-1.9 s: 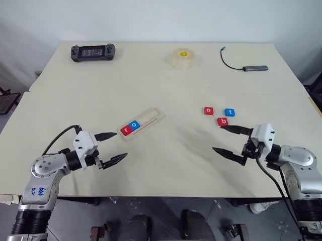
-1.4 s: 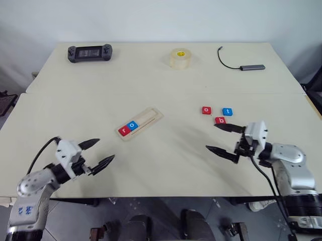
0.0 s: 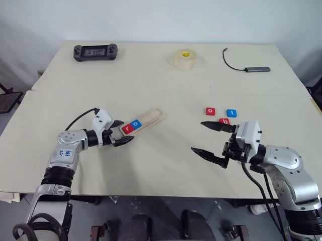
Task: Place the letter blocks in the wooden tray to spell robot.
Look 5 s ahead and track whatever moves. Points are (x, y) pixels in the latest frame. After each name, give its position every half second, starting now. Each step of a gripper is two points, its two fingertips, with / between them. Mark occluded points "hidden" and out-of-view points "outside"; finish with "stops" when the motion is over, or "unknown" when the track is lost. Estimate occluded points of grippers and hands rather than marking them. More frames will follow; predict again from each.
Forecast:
wooden tray: (143, 123) (166, 134) (188, 146) (193, 151) (194, 152) (191, 151) stops
red letter r block: (128, 129) (148, 136) (169, 144) (173, 147) (174, 147) (172, 147) stops
blue letter o block: (136, 125) (158, 134) (179, 144) (184, 148) (185, 149) (182, 148) stops
red letter b block: (224, 122) (225, 122) (225, 122) (226, 123) (228, 123) (225, 122) (224, 122) (224, 122) (223, 122) (222, 122) (237, 136)
left gripper: (124, 123)/(135, 137) (146, 129)/(153, 145) (169, 136)/(171, 154) (172, 139)/(172, 159) (147, 134)/(149, 156) (140, 132)/(144, 155) (145, 128)/(150, 151) (147, 127)/(153, 150) (147, 128)/(153, 151) (148, 129)/(154, 152) (153, 130)/(158, 153)
right gripper: (200, 123)/(191, 148) (218, 134)/(206, 157) (236, 144)/(222, 166) (244, 148)/(228, 169) (257, 148)/(238, 167) (267, 140)/(245, 156) (245, 122)/(230, 130) (229, 115)/(219, 118) (224, 117)/(217, 120) (222, 119)/(218, 123) (236, 135)/(232, 138)

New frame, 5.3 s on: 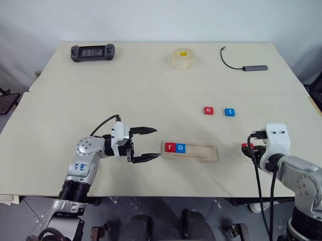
red letter b block: (248, 147) (244, 154) (244, 155) (246, 156) (241, 152) (222, 148) (197, 146) (195, 147) (195, 147) stops
left gripper: (157, 131)/(161, 154) (157, 131)/(161, 155) (155, 132)/(159, 157) (159, 136)/(161, 162) (158, 136)/(160, 162) (157, 138)/(158, 163) (155, 139)/(157, 165) stops
right gripper: (247, 146)/(242, 150) (245, 151)/(238, 157) (262, 150)/(251, 168) (247, 146)/(246, 167) (241, 145)/(241, 160) (221, 142)/(222, 153) (196, 140)/(196, 153) (197, 138)/(197, 153) (200, 139)/(201, 147) (197, 143)/(197, 145) (208, 138)/(206, 147)

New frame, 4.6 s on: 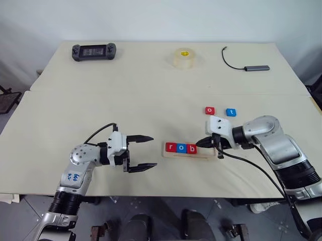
red letter o block: (210, 110) (212, 112) (211, 111) (209, 111) (210, 111) (209, 111) (209, 110) (207, 110) (219, 117) (223, 131) (227, 145)
left gripper: (154, 139)/(157, 164) (152, 139)/(156, 163) (149, 134)/(154, 158) (149, 131)/(154, 154) (152, 132)/(158, 156) (153, 133)/(159, 157) stops
right gripper: (196, 144)/(196, 145) (212, 136)/(208, 147) (257, 143)/(240, 155) (268, 126)/(246, 137) (244, 111)/(228, 119) (226, 111)/(215, 114) (212, 110)/(204, 113) (206, 108)/(203, 113) (219, 116)/(215, 120) (228, 129)/(219, 137) (238, 142)/(224, 154)

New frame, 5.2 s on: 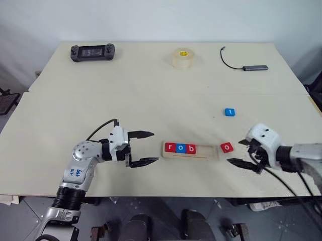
red letter r block: (170, 147) (171, 148) (171, 148) (171, 147) (172, 147) (173, 150) (173, 153) (171, 153) stops
red letter o block: (227, 148) (228, 148) (227, 146) (215, 142) (202, 150) (204, 149) (203, 146) (201, 146) (198, 147) stops
right gripper: (238, 142)/(226, 160) (228, 138)/(228, 158) (226, 141)/(227, 152) (217, 137)/(218, 148) (203, 144)/(204, 155) (204, 143)/(205, 158) (203, 140)/(204, 158) (203, 142)/(203, 151) (202, 144)/(203, 145) (208, 148)/(208, 150) (199, 147)/(200, 149)

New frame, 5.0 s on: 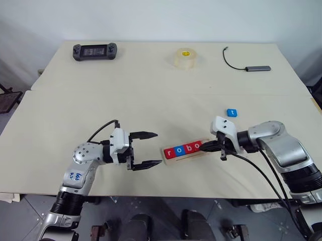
red letter r block: (170, 153) (169, 151) (168, 149) (168, 148) (170, 148) (167, 148) stops
blue letter t block: (232, 113) (232, 113) (232, 113) (231, 113) (234, 114) (230, 112) (230, 112) hidden hidden (230, 146) (229, 146)
right gripper: (199, 147)/(200, 149) (198, 145)/(198, 147) (196, 142)/(197, 144) (197, 141)/(198, 143) (240, 133)/(233, 140) (269, 133)/(247, 143) (250, 106)/(233, 112) (229, 108)/(224, 112) (232, 119)/(229, 122) (228, 138)/(223, 141) (230, 137)/(224, 151)

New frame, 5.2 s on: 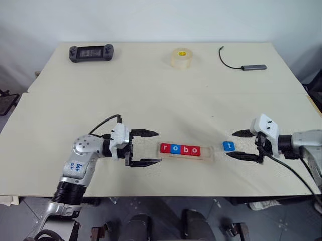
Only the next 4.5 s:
blue letter t block: (229, 146) (230, 146) (224, 145) (211, 146) (208, 149) (207, 149) (207, 149) (208, 149) (207, 151) (208, 153)
left gripper: (159, 134)/(162, 160) (155, 137)/(156, 163) (153, 138)/(154, 163) (153, 138)/(155, 163) (154, 138)/(156, 163) (155, 137)/(157, 162) stops
right gripper: (231, 134)/(226, 153) (228, 137)/(226, 151) (219, 140)/(218, 150) (205, 140)/(205, 151) (204, 143)/(203, 157) (208, 138)/(207, 152) (210, 136)/(209, 139) (204, 142)/(205, 143) (204, 142)/(205, 145) (204, 145)/(204, 147)

